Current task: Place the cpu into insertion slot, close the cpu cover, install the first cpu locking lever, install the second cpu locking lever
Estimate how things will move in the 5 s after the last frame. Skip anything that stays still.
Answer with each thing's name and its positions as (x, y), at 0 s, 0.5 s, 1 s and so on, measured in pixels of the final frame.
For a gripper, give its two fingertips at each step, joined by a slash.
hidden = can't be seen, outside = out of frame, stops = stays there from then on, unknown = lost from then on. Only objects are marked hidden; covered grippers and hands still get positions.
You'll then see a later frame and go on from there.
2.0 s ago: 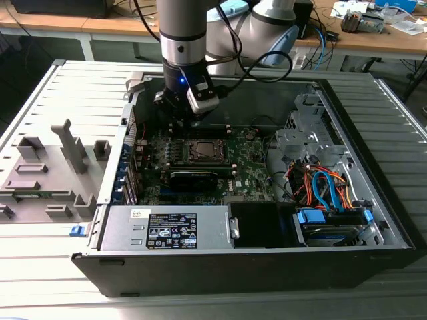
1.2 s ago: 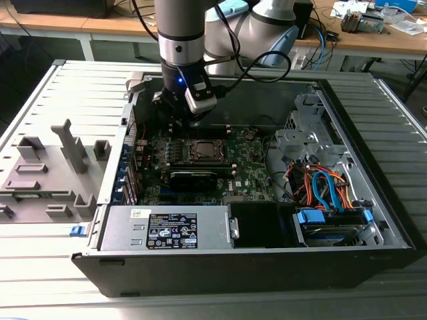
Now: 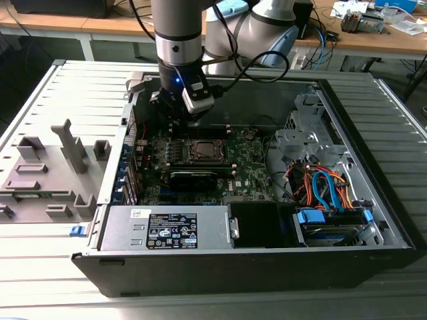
gripper: (184, 133)/(184, 133) (184, 133)/(184, 133) (184, 132)/(184, 132) (182, 132)/(181, 132) (179, 132)/(178, 132) (178, 130)/(178, 130) (177, 129)/(176, 129) (177, 127)/(176, 127) stops

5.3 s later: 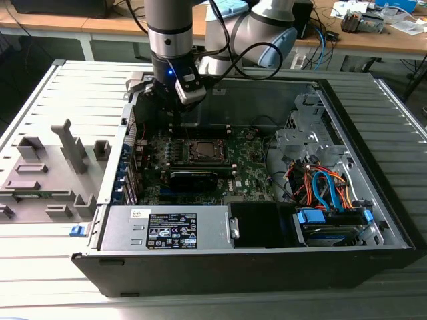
gripper: (178, 124)/(178, 124) (180, 124)/(179, 124) (180, 124)/(180, 124) (181, 124)/(181, 124) (182, 124)/(181, 124) (182, 124)/(182, 124) (183, 124)/(183, 124) (184, 124)/(184, 124) (186, 124)/(186, 124) (188, 124)/(188, 124) (190, 124)/(190, 124)

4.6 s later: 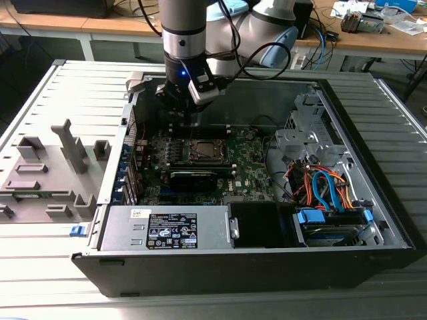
metal CPU locking lever: (191, 130) (194, 131) (197, 132) (199, 133) stops

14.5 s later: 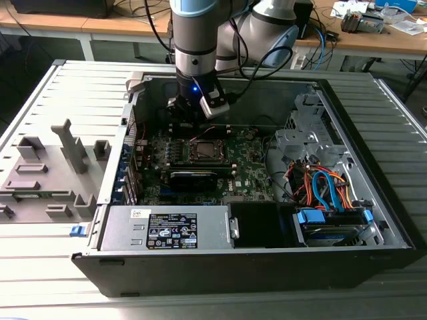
gripper: (197, 134)/(197, 134) (197, 135)/(197, 135) (197, 136)/(197, 136) (197, 135)/(196, 135) (197, 136)/(196, 136) (197, 136)/(197, 136) (198, 137)/(198, 137) (200, 137)/(200, 137) (201, 138)/(201, 138) (203, 139)/(203, 139) (204, 140)/(204, 140)

